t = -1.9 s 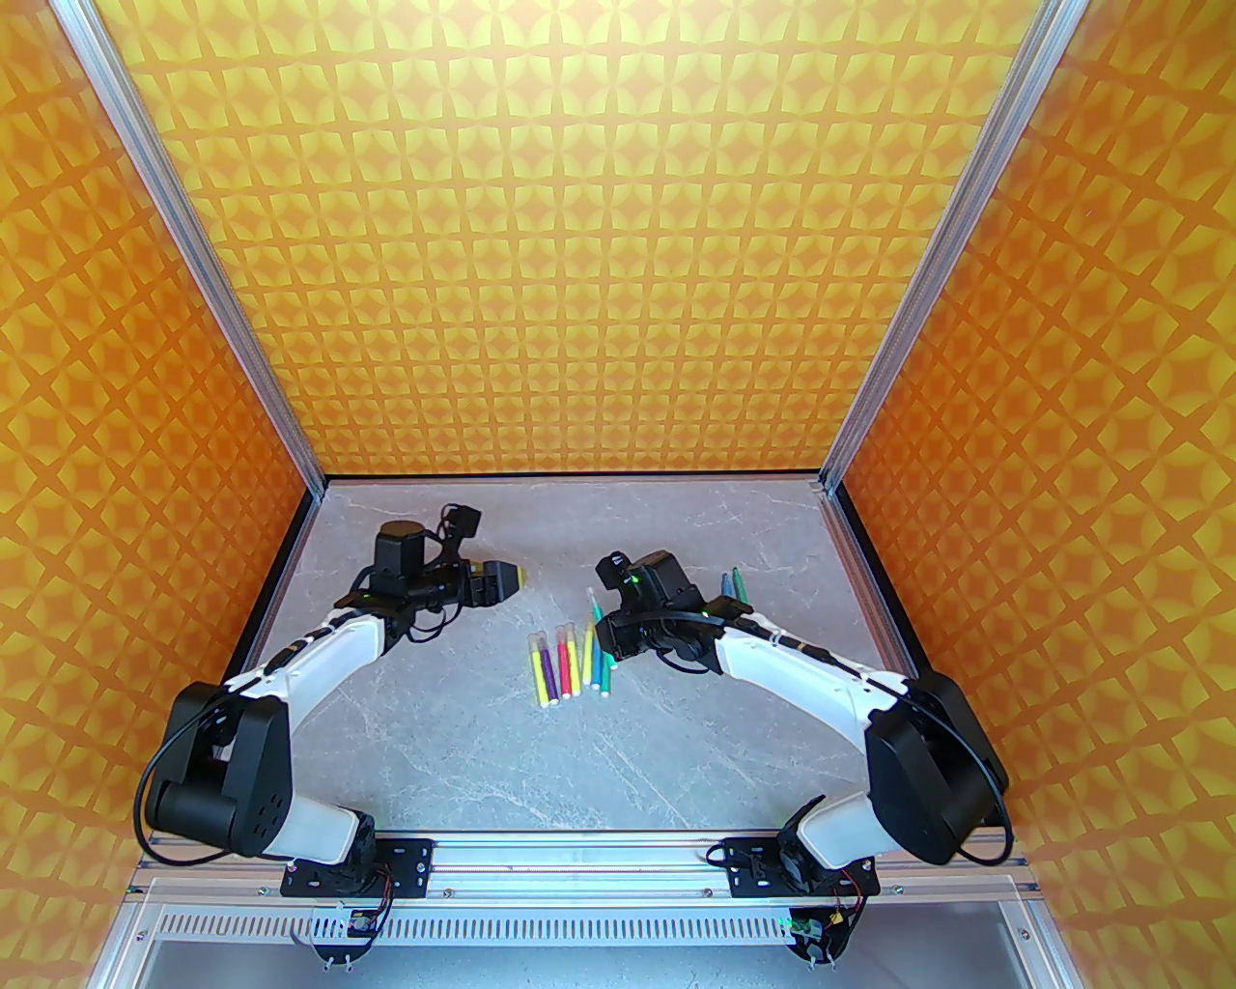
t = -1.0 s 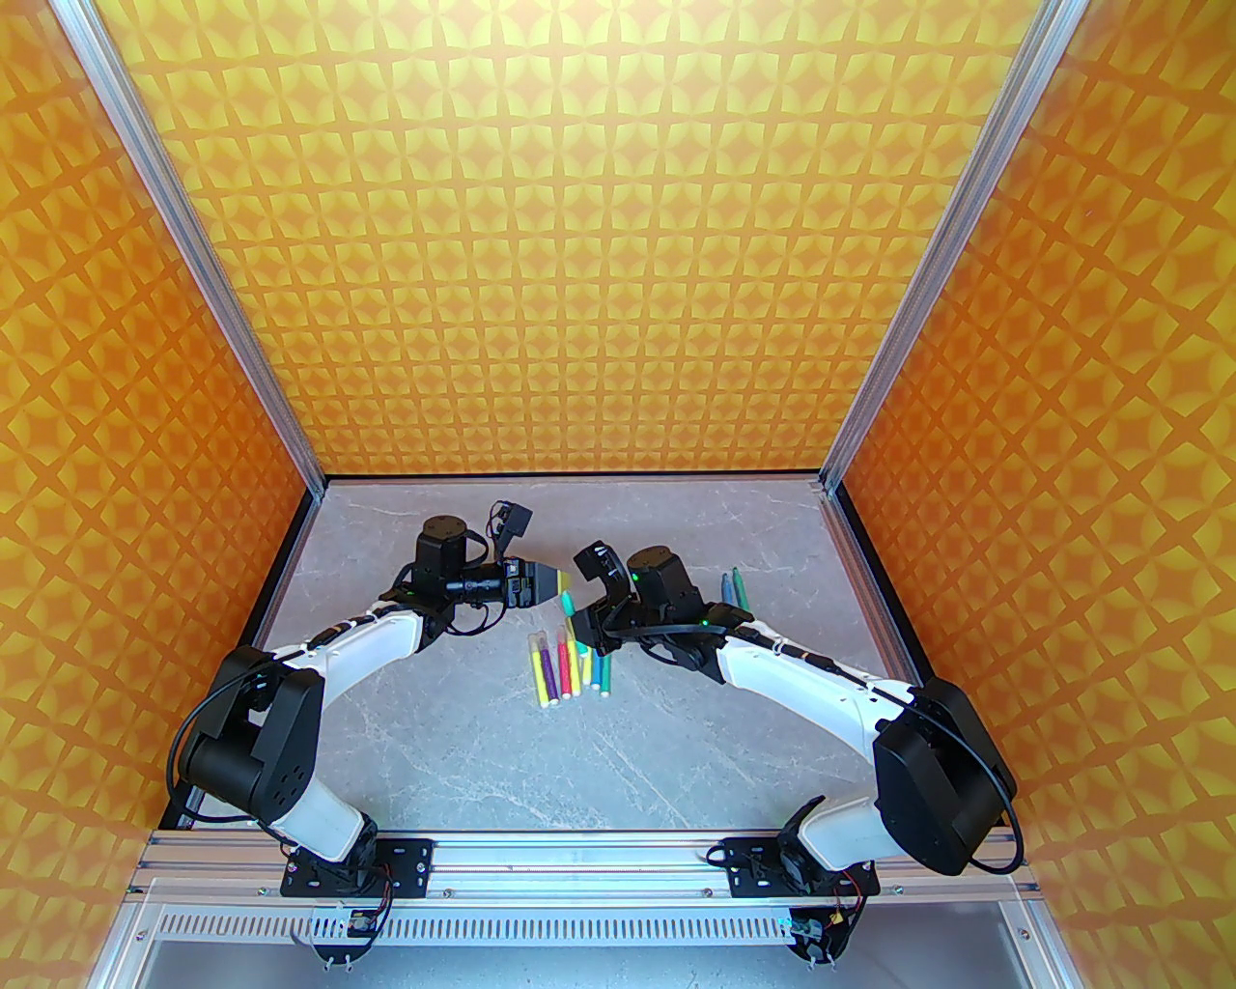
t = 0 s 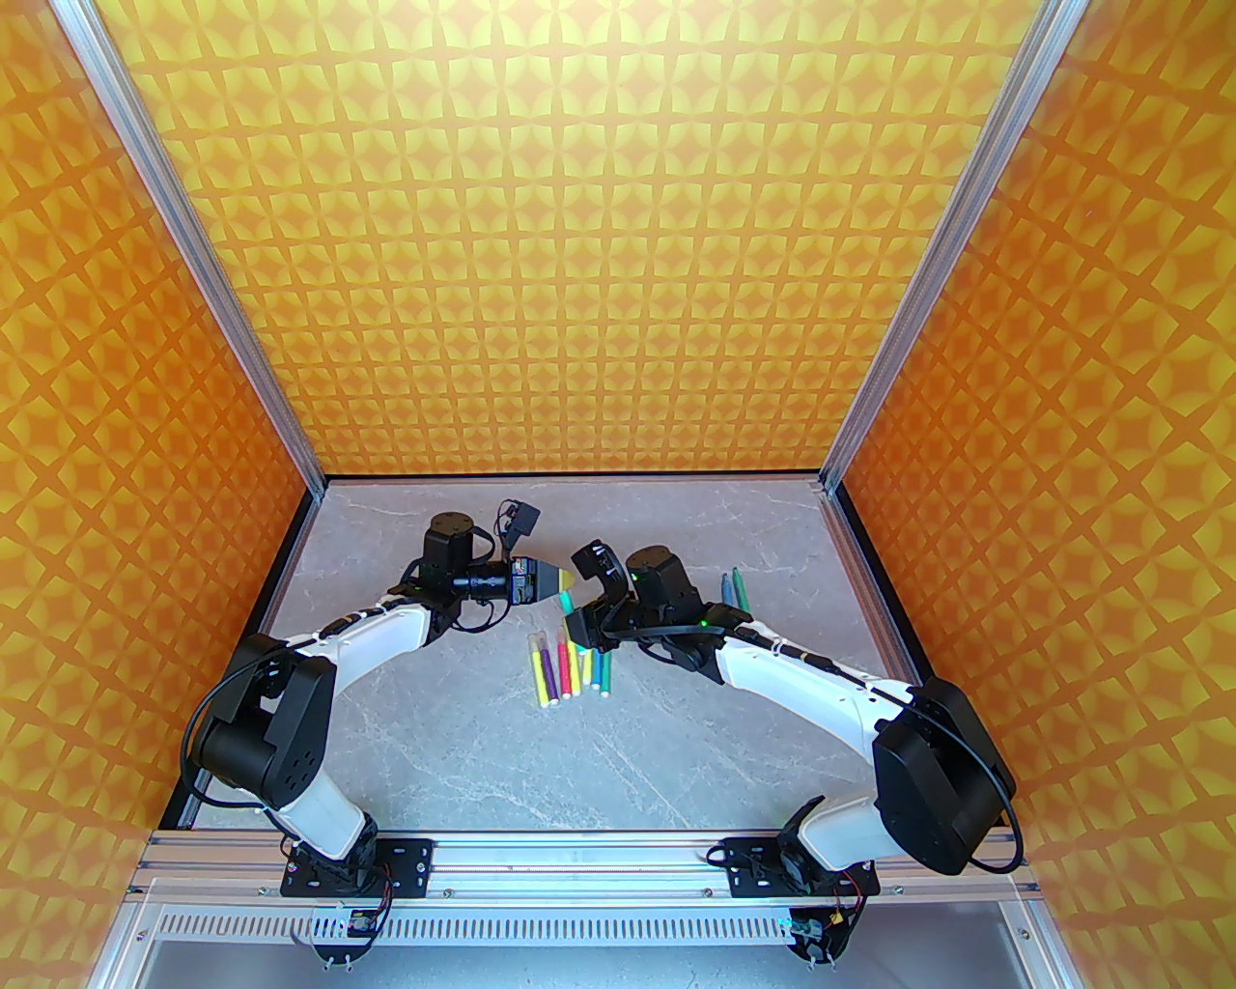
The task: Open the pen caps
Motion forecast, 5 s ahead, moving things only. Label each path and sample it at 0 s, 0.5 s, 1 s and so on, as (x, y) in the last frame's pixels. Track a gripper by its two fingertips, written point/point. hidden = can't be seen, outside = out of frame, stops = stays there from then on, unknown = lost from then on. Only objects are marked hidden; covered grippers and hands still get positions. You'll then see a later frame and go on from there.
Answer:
green marker: (574, 618) (577, 615) (585, 620) (593, 631) (601, 674) (629, 660) (676, 607) hidden (711, 597) stops
clear pen cap: (564, 583) (565, 580) (572, 584) (568, 577) (533, 537) (521, 546) (489, 574) hidden hidden hidden hidden
left gripper: (574, 578)/(572, 581) (575, 574)/(573, 578) (582, 578)/(580, 582) (576, 573)/(574, 577) (539, 531)/(537, 535) (526, 541)/(524, 545) (491, 570)/(489, 574) (457, 589)/(455, 593) (437, 590)/(435, 595) stops
right gripper: (568, 630)/(575, 626) (569, 631)/(579, 627) (577, 637)/(587, 630) (588, 652)/(599, 641) (601, 697)/(608, 690) (629, 679)/(637, 674) (672, 628)/(682, 628) (696, 607)/(705, 607) (705, 609)/(715, 609) stops

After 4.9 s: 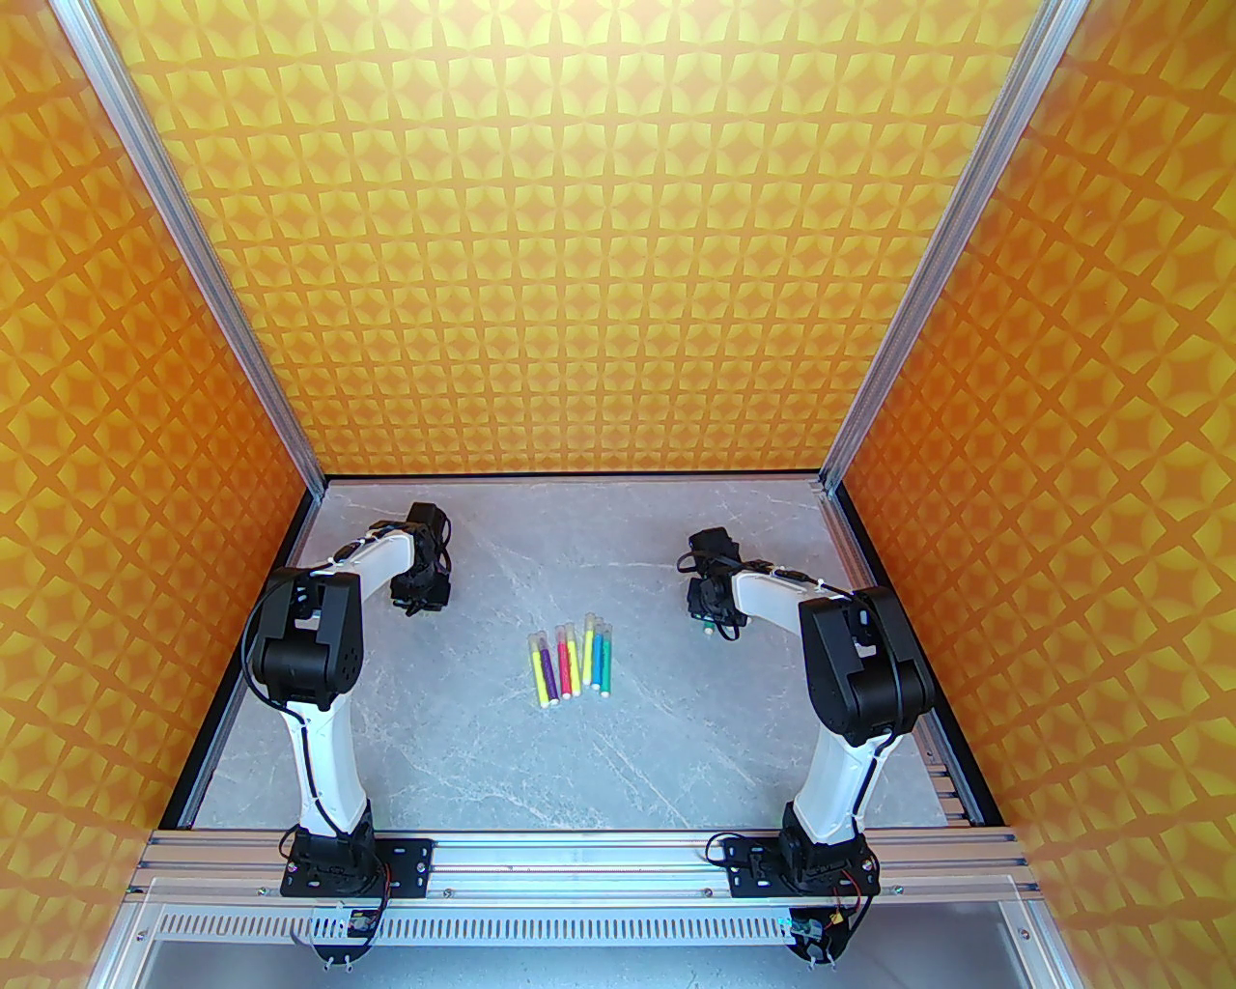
left gripper: (431, 591)/(429, 601) (431, 587)/(429, 605) (433, 583)/(431, 601) (448, 589)/(445, 604) (463, 595)/(460, 607) stops
right gripper: (705, 612)/(718, 612) (705, 612)/(722, 612) (693, 603)/(711, 603) (656, 625)/(673, 624) (619, 648)/(635, 645) (601, 663)/(617, 660) (597, 671)/(613, 669) (597, 668)/(614, 666) (599, 666)/(614, 664) (602, 665)/(614, 663) (611, 654)/(623, 651)

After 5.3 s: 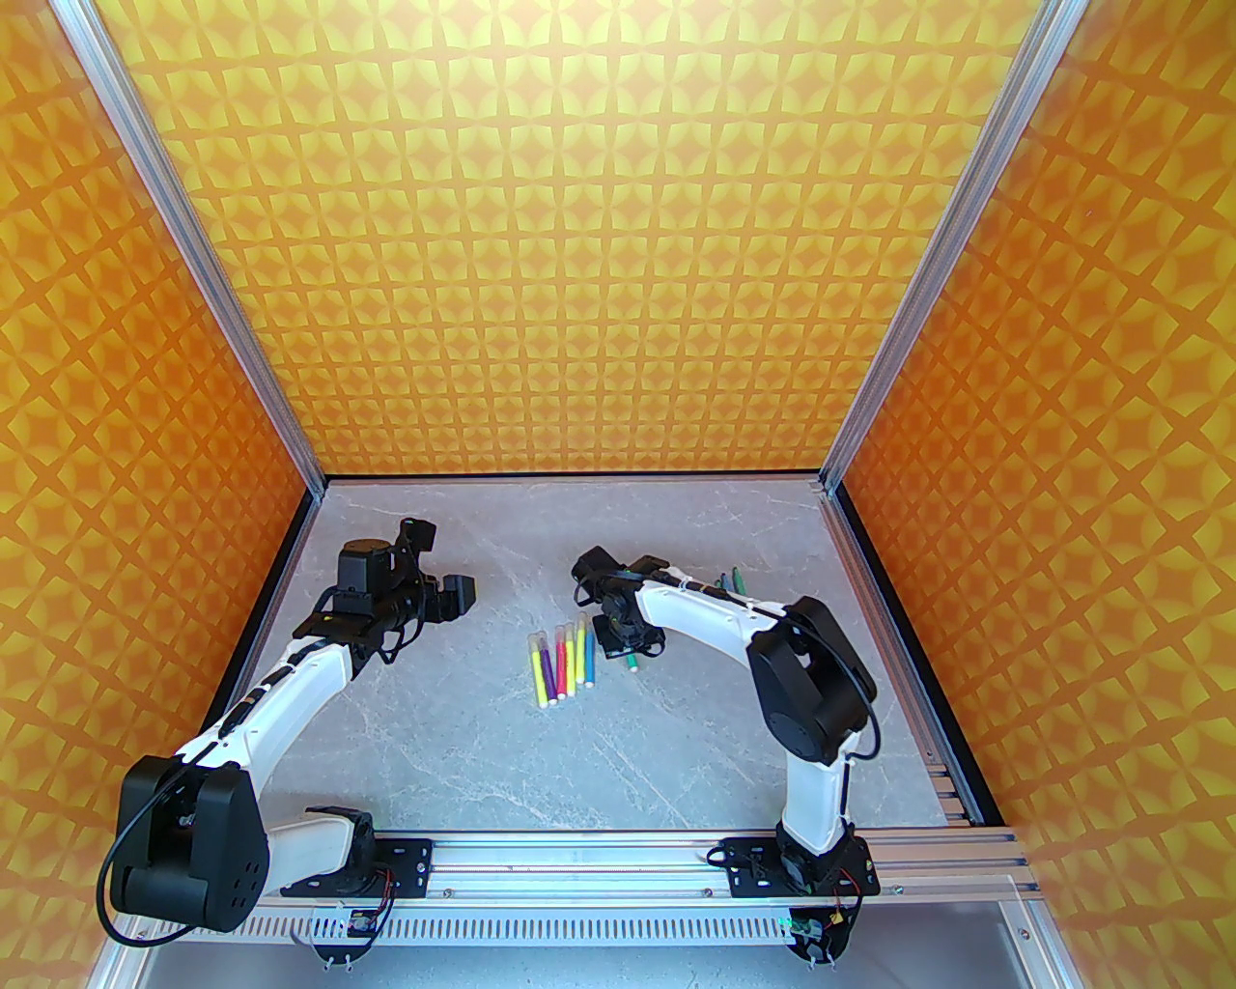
green marker: (626, 639) (606, 620) (577, 615) (547, 609) (540, 611) (538, 613) (537, 616) (537, 616) (537, 614) (555, 638) (581, 649)
clear pen cap: hidden hidden hidden (527, 574) (526, 576) (525, 579) (523, 581) (523, 579) (521, 578) (523, 558) (519, 548)
left gripper: (473, 591)/(469, 603) (479, 589)/(475, 601) (496, 587)/(492, 597) (512, 586)/(508, 594) (520, 582)/(517, 590) (526, 578)/(523, 586) (531, 574)/(529, 581) (531, 574)/(529, 578) (529, 570)/(527, 576) (529, 553)/(527, 557) (524, 544)/(522, 548)
right gripper: (618, 643)/(630, 639) (601, 628)/(612, 624) (574, 626)/(584, 622) (548, 624)/(556, 620) (540, 625)/(548, 621) (537, 626)/(545, 623) (533, 628)/(543, 624) (529, 628)/(541, 624) (529, 626)/(541, 622) (552, 655)/(562, 650) (581, 668)/(590, 663)

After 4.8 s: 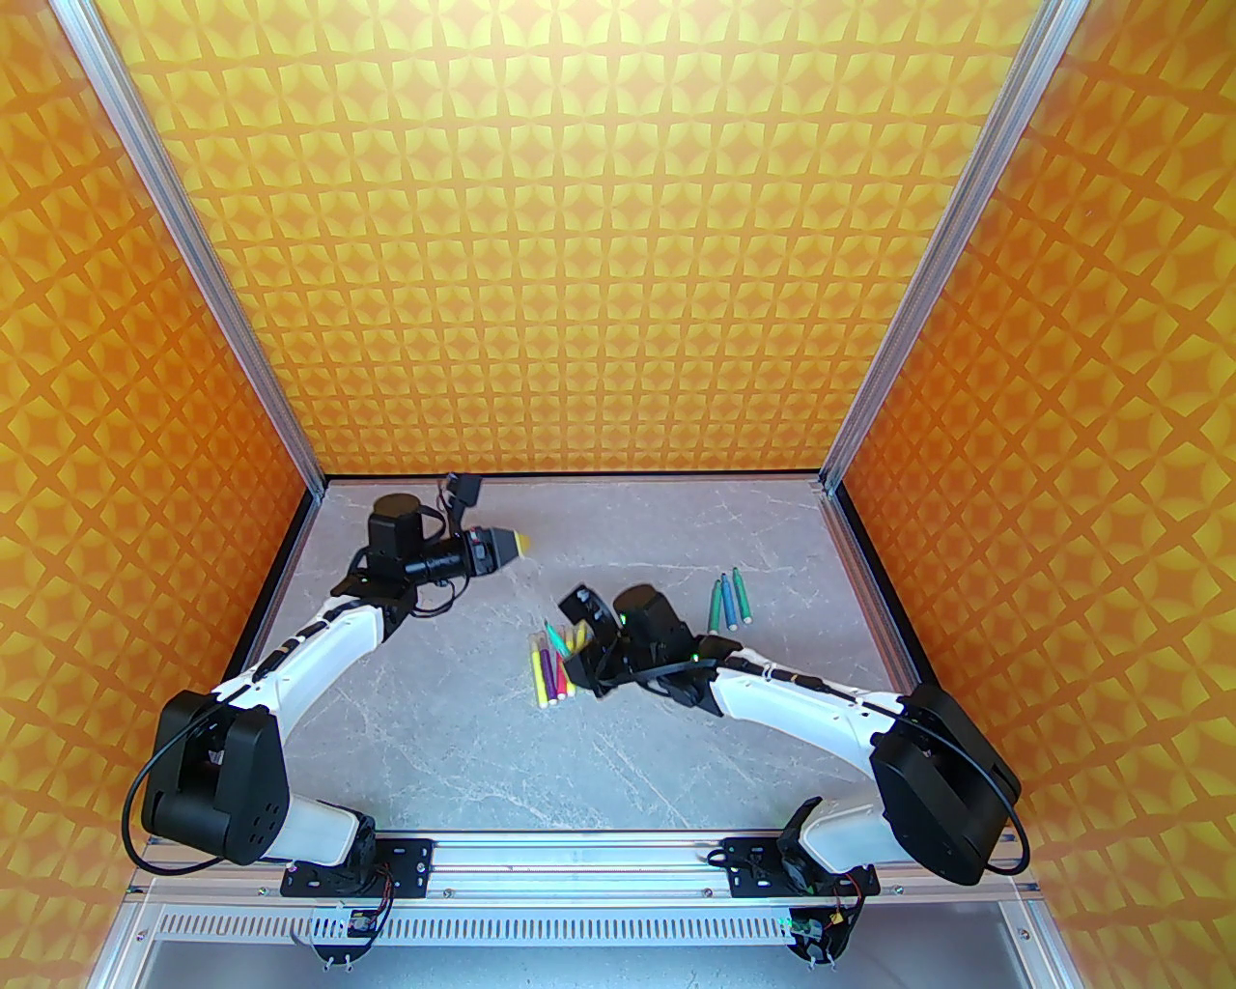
green marker: (566, 653) (603, 643) (668, 603) (691, 605) (703, 608) stops
clear pen cap: (523, 547) (512, 550) hidden hidden hidden hidden hidden hidden (438, 612) hidden hidden
left gripper: (529, 543)/(527, 547) (516, 547)/(514, 550) (477, 591)/(475, 595) (458, 602)/(456, 607) (447, 607)/(445, 613) (440, 608)/(438, 615) (440, 606)/(438, 617) (443, 599)/(441, 616) (460, 589)/(456, 603) (484, 603)/(481, 615) (483, 605)/(479, 616)
right gripper: (566, 672)/(575, 666) (603, 661)/(612, 657) (662, 618)/(674, 616) (685, 616)/(697, 616) (698, 618)/(709, 618) (699, 619)/(711, 619) (699, 620)/(713, 620) (694, 617)/(711, 617) (669, 611)/(686, 610) (615, 630)/(631, 626) (601, 641)/(616, 637)

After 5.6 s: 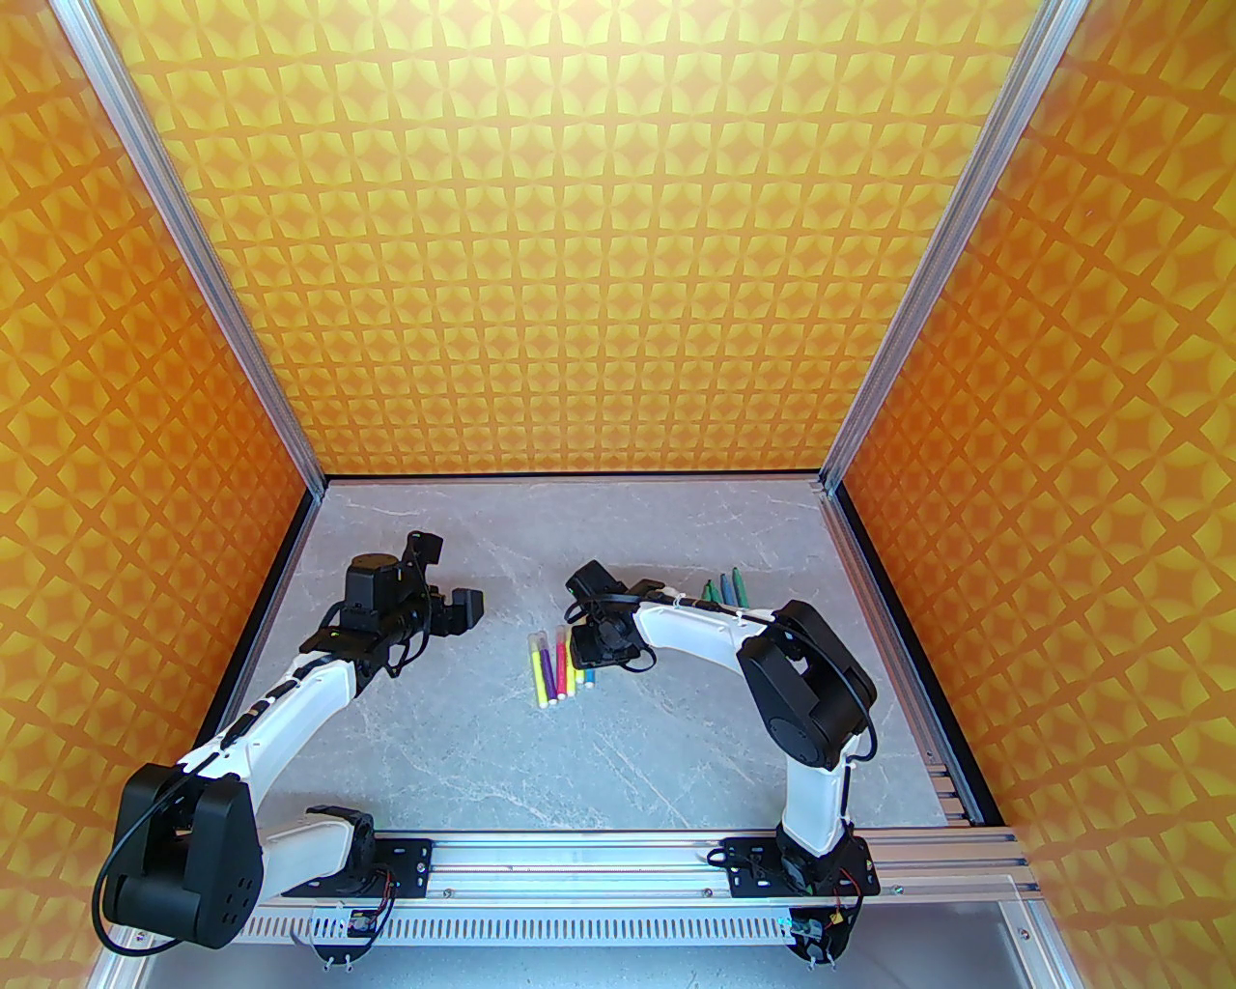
blue marker: (591, 659) (595, 659) (597, 657) (603, 659) (608, 661) (575, 653) (547, 646) (543, 640) (542, 636) stops
clear pen cap: hidden hidden hidden hidden hidden (558, 618) (531, 609) (529, 604) (529, 599) stops
left gripper: (481, 607)/(477, 618) (477, 605)/(473, 616) (477, 605)/(473, 616) (480, 606)/(476, 617) (483, 607)/(479, 618) (506, 599)/(502, 608) (528, 598)/(526, 606) (537, 596)/(535, 602) (539, 594)/(537, 599) stops
right gripper: (583, 655)/(599, 651) (585, 657)/(601, 653) (589, 655)/(601, 651) (594, 654)/(605, 650) (599, 653)/(610, 649) (568, 647)/(577, 641) (540, 642)/(548, 637) stops

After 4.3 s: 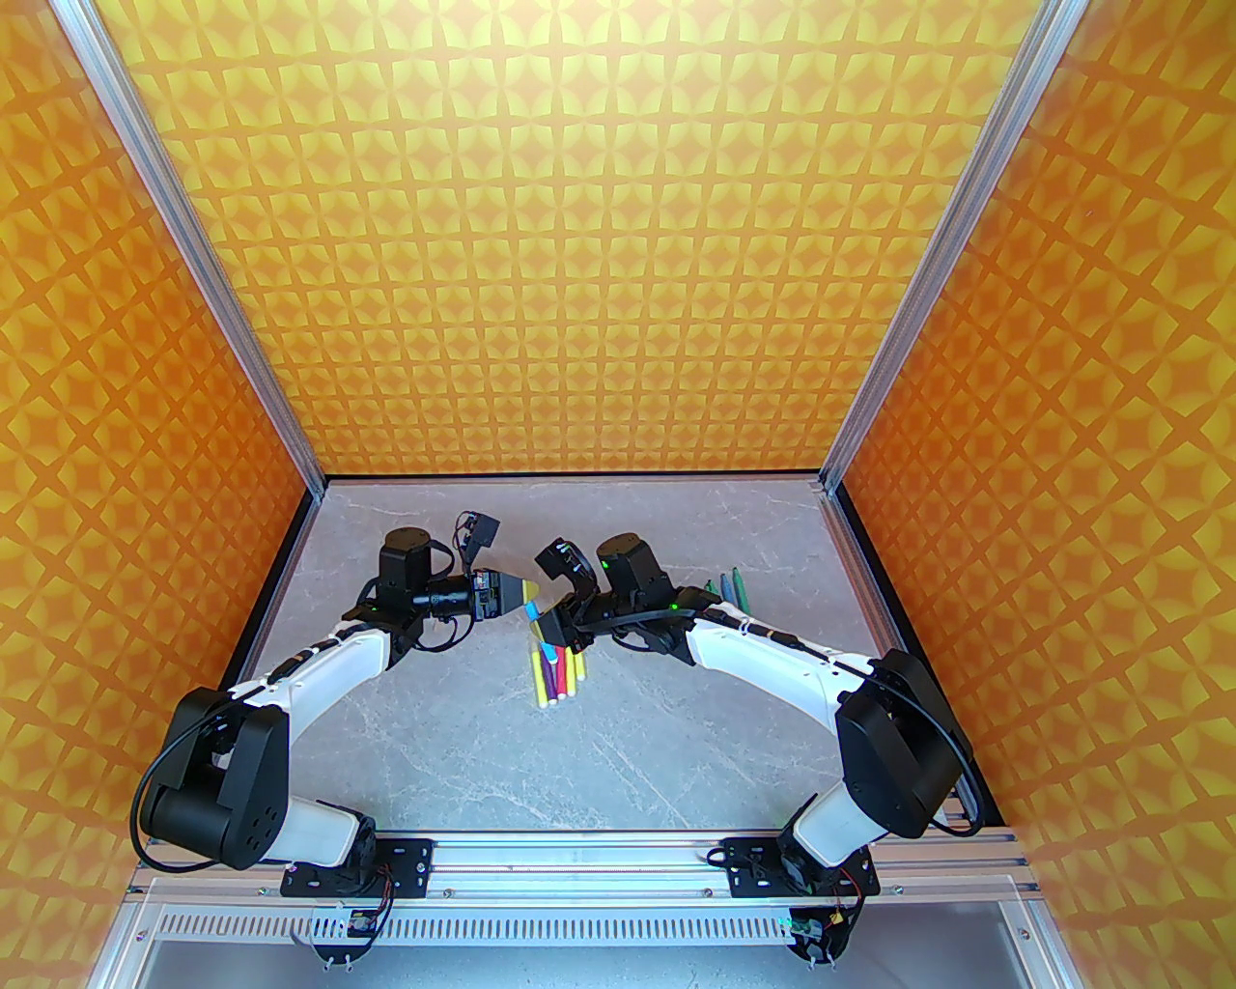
blue marker: (541, 632) (541, 628) (547, 630) (570, 650) (613, 641) (670, 612) (682, 612) (690, 613) stops
clear pen cap: (529, 595) (529, 591) (533, 593) (510, 570) hidden hidden hidden hidden hidden hidden (450, 626)
left gripper: (539, 589)/(537, 593) (539, 587)/(537, 591) (543, 587)/(541, 591) (515, 564)/(513, 568) (487, 572)/(485, 577) (458, 603)/(456, 608) (453, 610)/(451, 616) (451, 616)/(449, 622) (452, 619)/(450, 627) (455, 613)/(453, 629) (460, 601)/(458, 616)
right gripper: (535, 632)/(545, 628) (533, 634)/(545, 628) (537, 637)/(548, 632) (563, 660)/(573, 654) (607, 650)/(617, 646) (662, 620)/(674, 618) (676, 620)/(687, 618) (684, 621)/(696, 619) (685, 622)/(698, 620) (684, 621)/(701, 619) (686, 608)/(703, 607)

